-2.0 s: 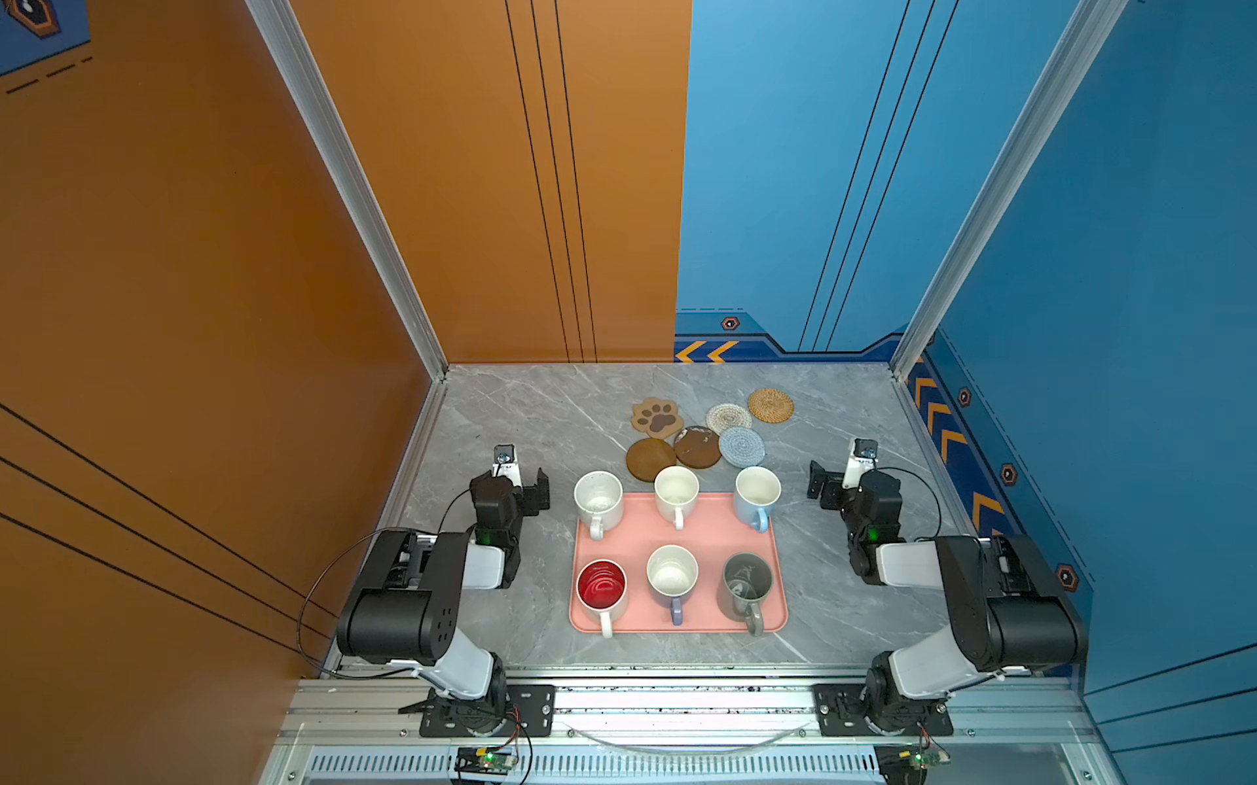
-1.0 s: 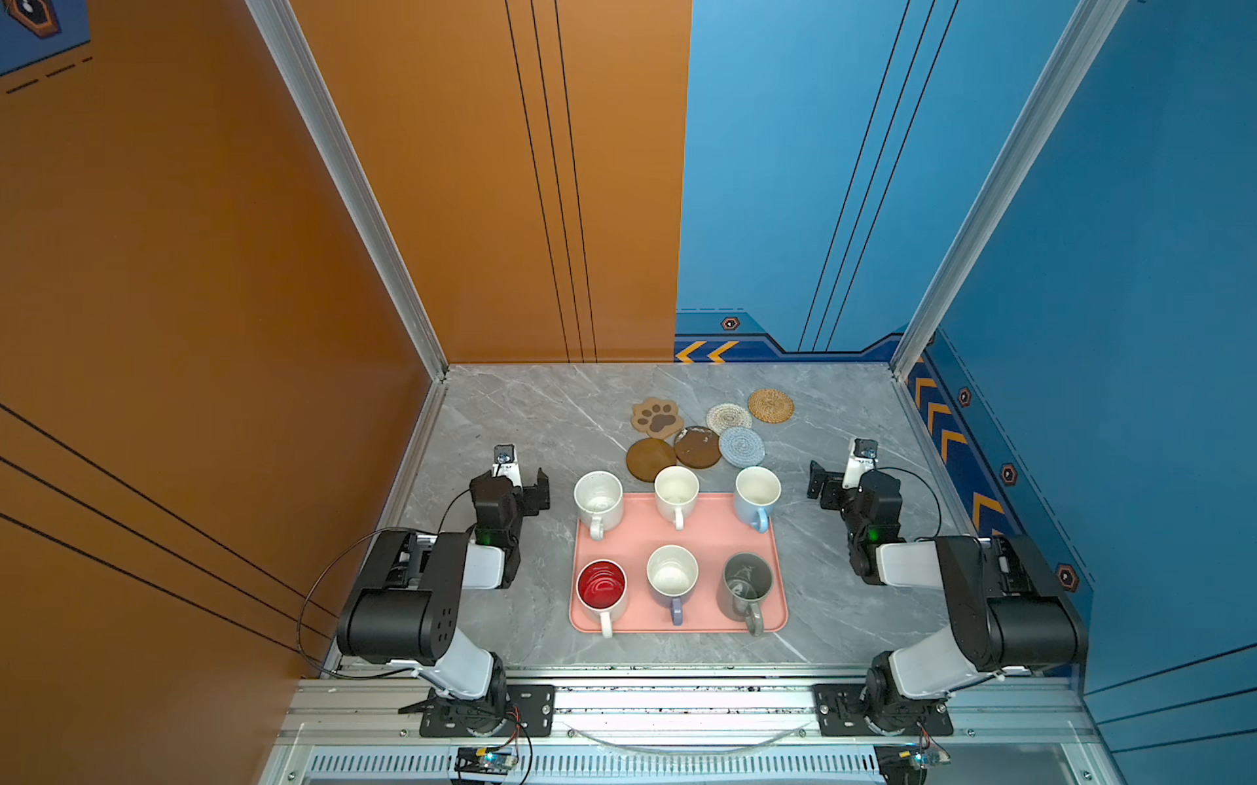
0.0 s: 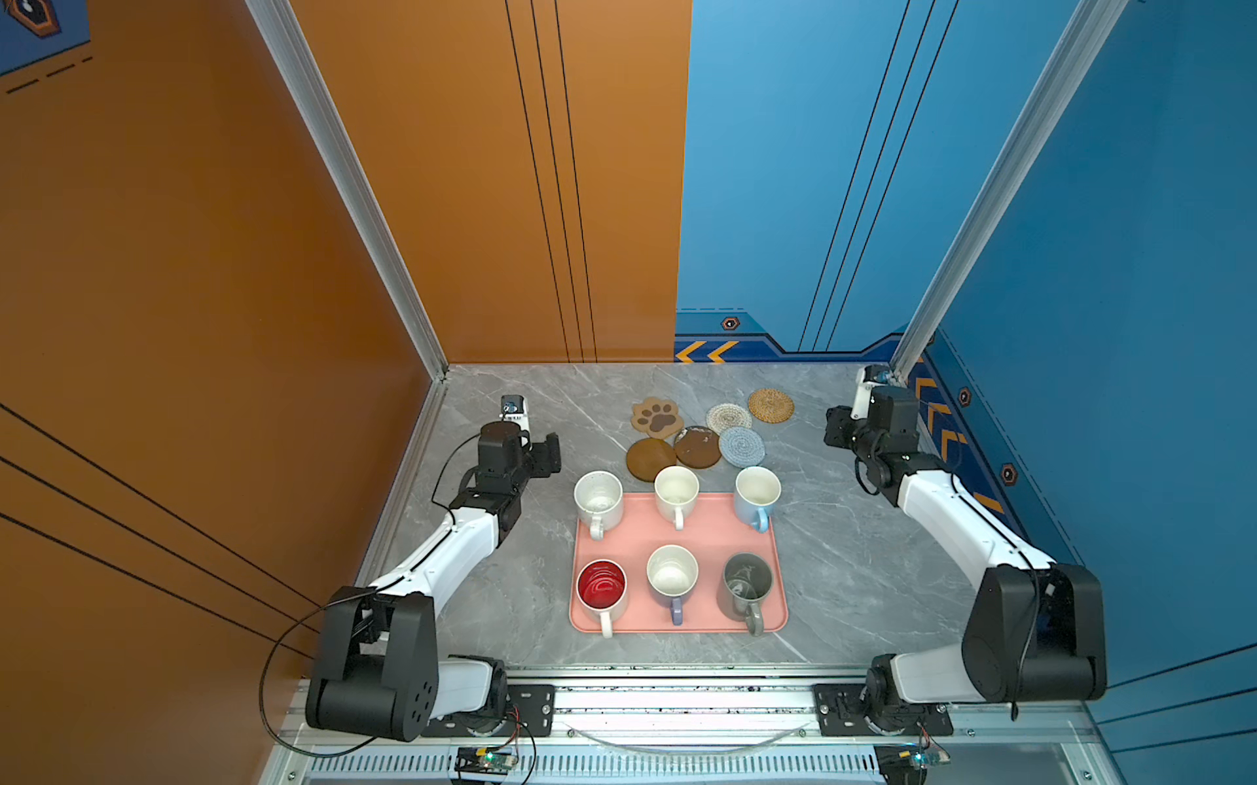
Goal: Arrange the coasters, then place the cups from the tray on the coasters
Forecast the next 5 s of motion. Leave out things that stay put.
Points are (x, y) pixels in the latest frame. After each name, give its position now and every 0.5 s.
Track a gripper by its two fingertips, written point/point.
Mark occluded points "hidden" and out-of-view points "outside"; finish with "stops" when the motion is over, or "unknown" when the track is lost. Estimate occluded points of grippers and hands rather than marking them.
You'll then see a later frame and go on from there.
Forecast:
tan woven coaster: (770, 404) (770, 404) (770, 404) (771, 406) (791, 426) (803, 451) stops
robot's left gripper: (514, 438)/(556, 437) (562, 436)/(599, 438) (570, 436)/(608, 440) (571, 437)/(611, 442) (574, 436)/(615, 442) (574, 438)/(615, 445) (577, 433)/(618, 439) (613, 394)/(652, 409) (639, 432)/(674, 451) (645, 447)/(681, 466) (643, 455)/(678, 473)
robot's right gripper: (830, 412)/(842, 414) (787, 402)/(793, 404) (764, 398)/(765, 398) (770, 404)/(771, 405) (791, 423)/(792, 423) (802, 453)/(803, 453) (801, 451)/(802, 452) (808, 401)/(816, 405) (795, 408)/(810, 416) (792, 417)/(808, 426) (791, 421)/(807, 430)

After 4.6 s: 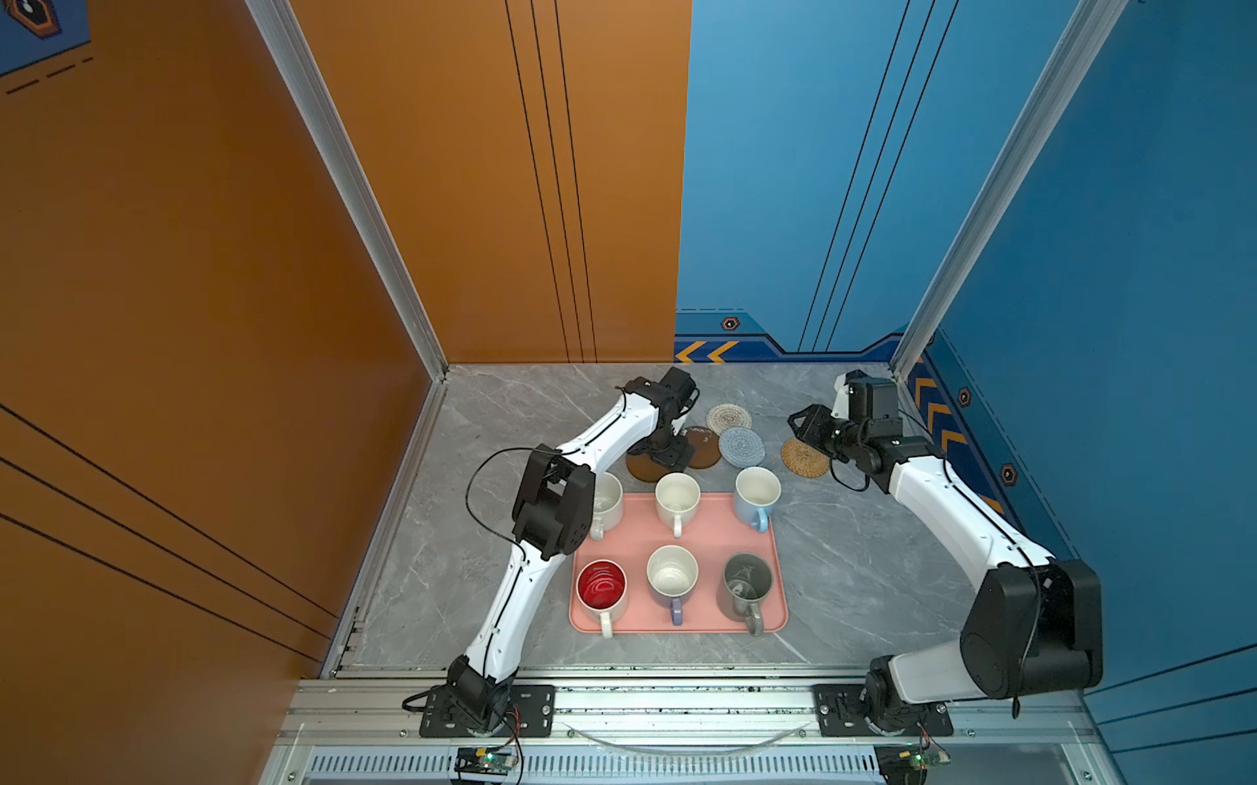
brown wooden coaster: (650, 459) (650, 459) (638, 455) (615, 447) (593, 441) (577, 437) stops
robot's left gripper: (645, 452)/(681, 470) (642, 456)/(677, 475) (631, 452)/(661, 467) (610, 446)/(638, 457) (589, 441)/(617, 450) (572, 438)/(601, 446) (562, 434)/(592, 443) (569, 414)/(601, 423) (624, 392)/(651, 397) (647, 399)/(671, 402) (634, 411)/(659, 413)
robot's right gripper: (792, 419)/(807, 428) (791, 421)/(807, 430) (789, 421)/(804, 431) (787, 422)/(801, 431) (776, 420)/(791, 428) (763, 416)/(777, 424) (755, 413)/(770, 420) (730, 394)/(744, 400) (685, 385)/(685, 385) (674, 383)/(676, 384) (686, 393)/(691, 397)

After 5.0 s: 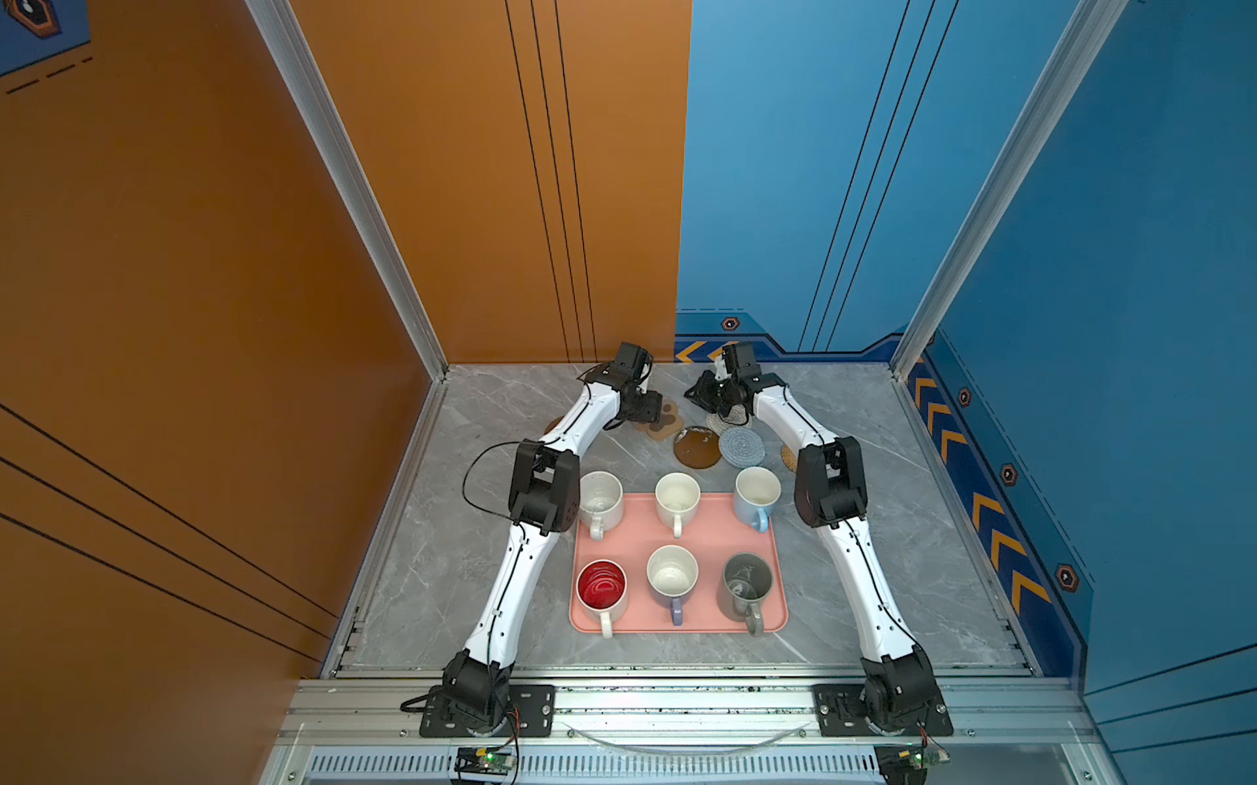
paw print coaster: (656, 418) (652, 421) (643, 428) (626, 440) stops
robot's left gripper: (635, 411)/(659, 413) (622, 409)/(647, 410) (622, 414)/(646, 415) (609, 421)/(634, 422) (603, 419)/(631, 421) (599, 392)/(630, 394) (611, 392)/(644, 396) (619, 404)/(652, 408) stops
robot's right gripper: (686, 393)/(691, 397) (674, 400)/(679, 403) (659, 409)/(664, 413) (646, 423)/(651, 426) (641, 430)/(646, 433) (655, 423)/(665, 428) (702, 441)/(713, 446) (714, 459)/(725, 463) (714, 461)/(726, 466) (708, 453)/(721, 458) (700, 443)/(712, 448)

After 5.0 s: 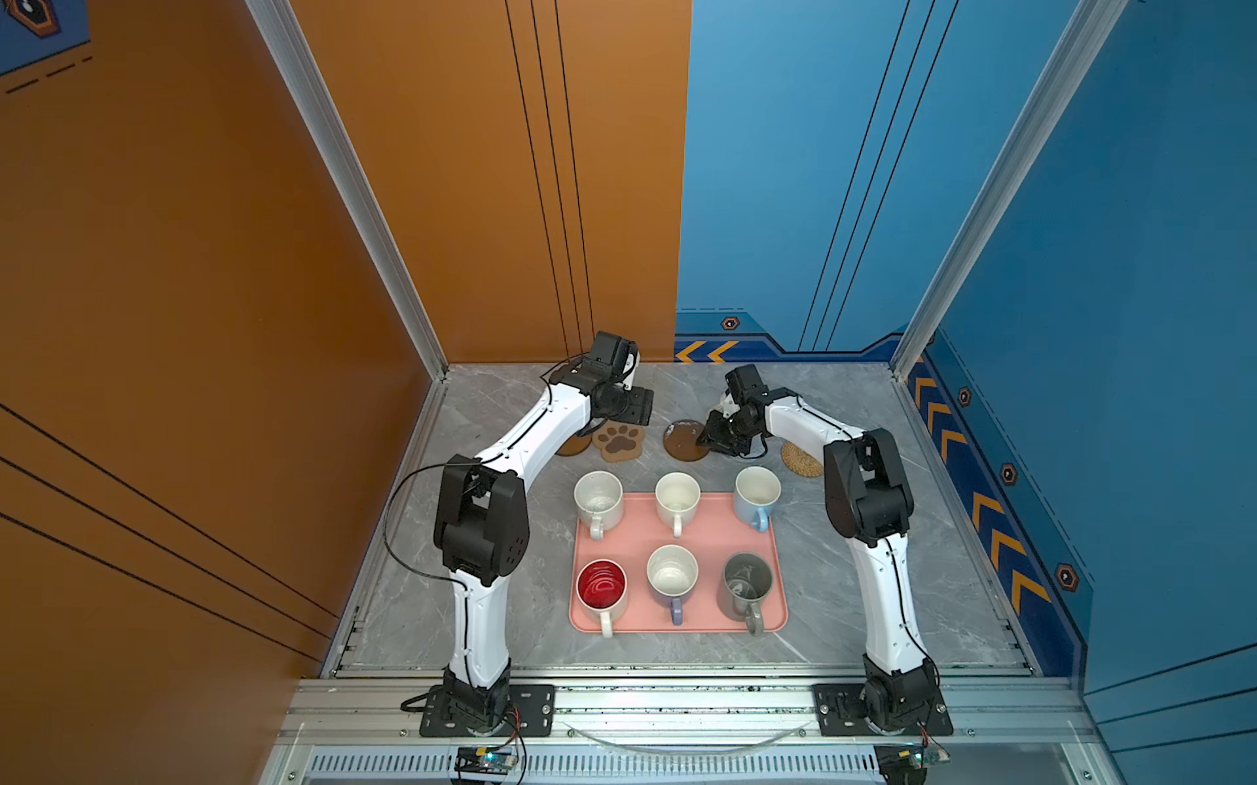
robot's right gripper: (699, 443)/(711, 448) (682, 437)/(694, 442) (680, 437)/(693, 442) (698, 404)/(710, 409) (714, 429)/(729, 431) (713, 436)/(731, 434) (722, 442)/(740, 439) (735, 446)/(750, 444) (741, 445)/(752, 445) (737, 427)/(753, 427) (735, 416)/(749, 419)

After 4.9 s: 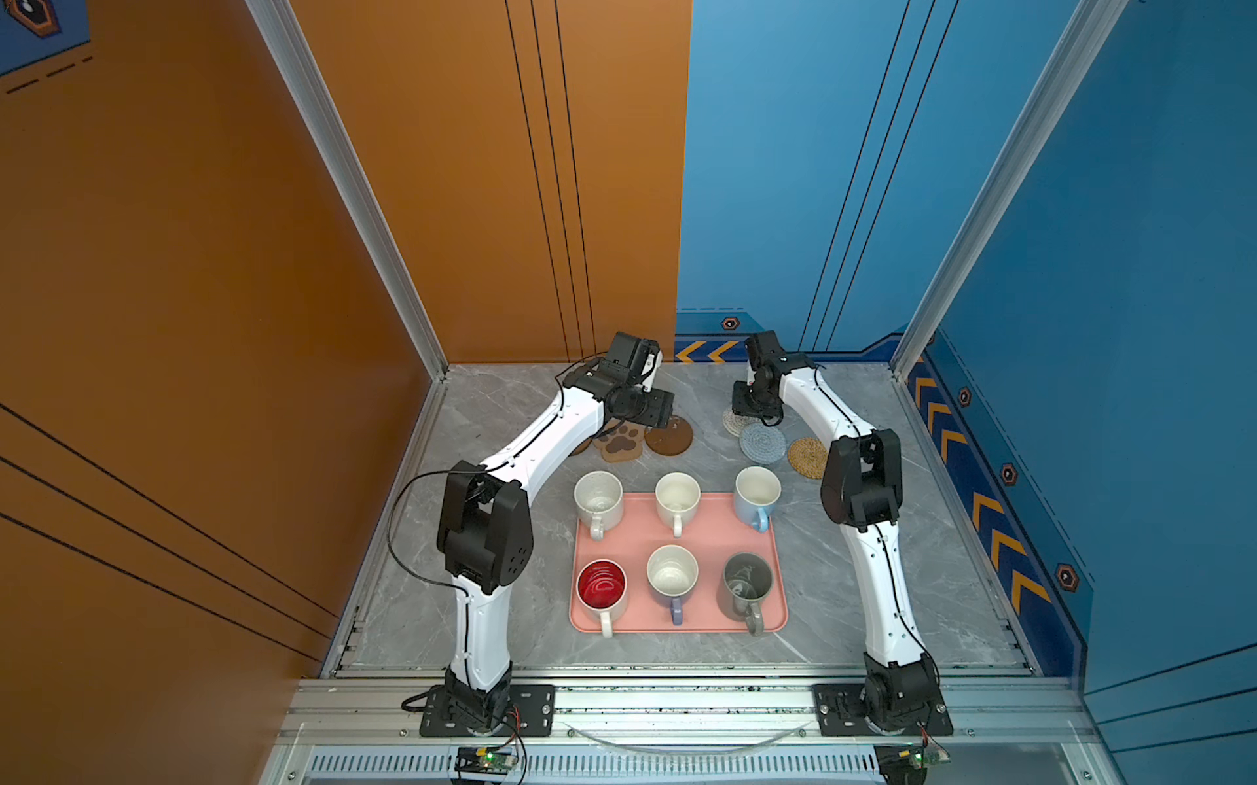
cream braided coaster: (742, 418) (738, 420) (715, 434) stops
robot's left gripper: (639, 405)/(672, 413) (640, 402)/(674, 409) (648, 403)/(679, 410) (671, 399)/(699, 405) (709, 407)/(719, 410) (728, 433)/(728, 433) (720, 443)/(721, 443) (716, 442)/(716, 443) stops
robot's right gripper: (736, 410)/(751, 412) (727, 416)/(740, 418) (706, 431)/(717, 432) (705, 436)/(720, 436) (750, 418)/(757, 420) (757, 449)/(757, 449) (752, 453)/(753, 453) (756, 451)/(757, 452) (766, 448)/(767, 449) (775, 438)/(775, 438) (774, 433)/(775, 433)

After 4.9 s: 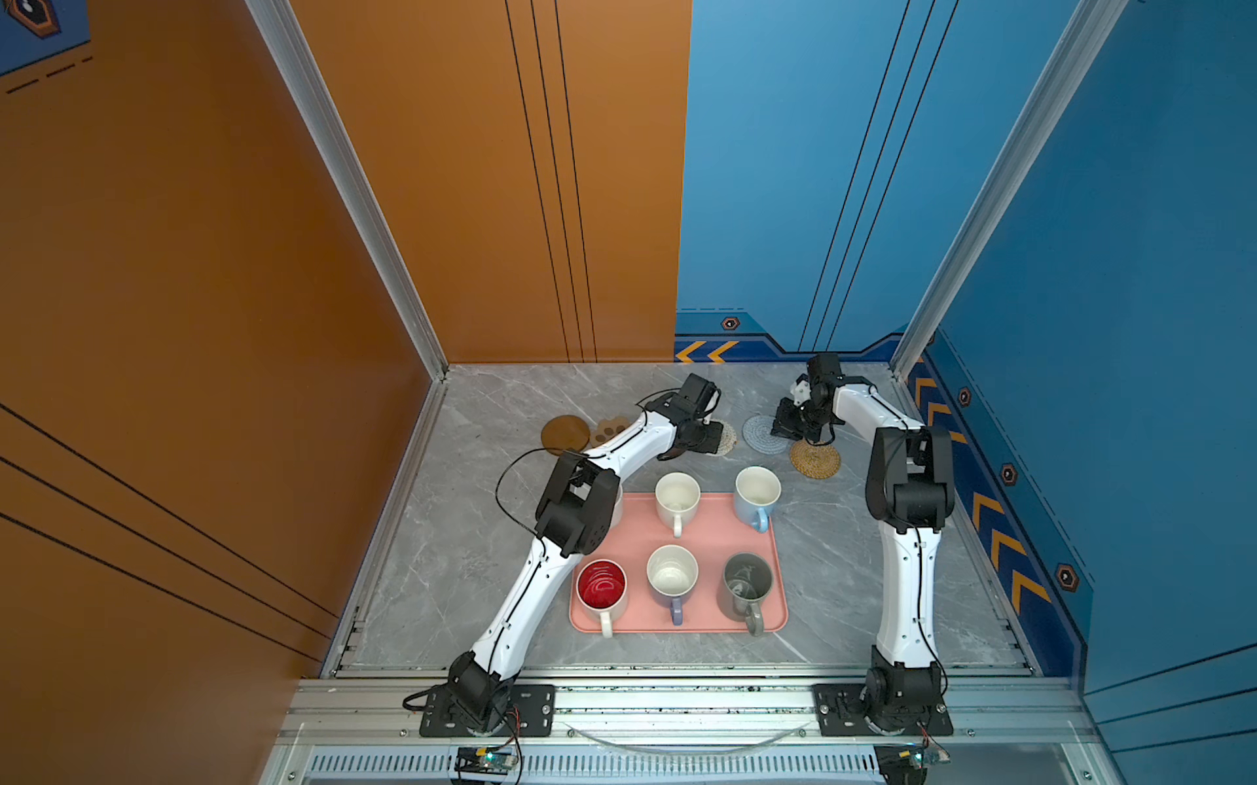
robot's left gripper: (710, 442)/(711, 442) (707, 441)/(707, 441) (711, 423)/(712, 423) (708, 399)/(709, 399) (683, 402)/(684, 402) (665, 418)/(666, 419) (660, 423)/(661, 423) (658, 423)/(659, 423) (655, 424)/(656, 424) (654, 425)/(655, 425) (646, 418)/(656, 420)
robot's right gripper: (774, 433)/(775, 433) (777, 436)/(777, 436) (774, 435)/(779, 437) (808, 416)/(818, 420) (822, 458)/(823, 458) (822, 459)/(822, 460) (824, 451)/(825, 451) (822, 445)/(823, 446) (816, 442)/(816, 442) stops

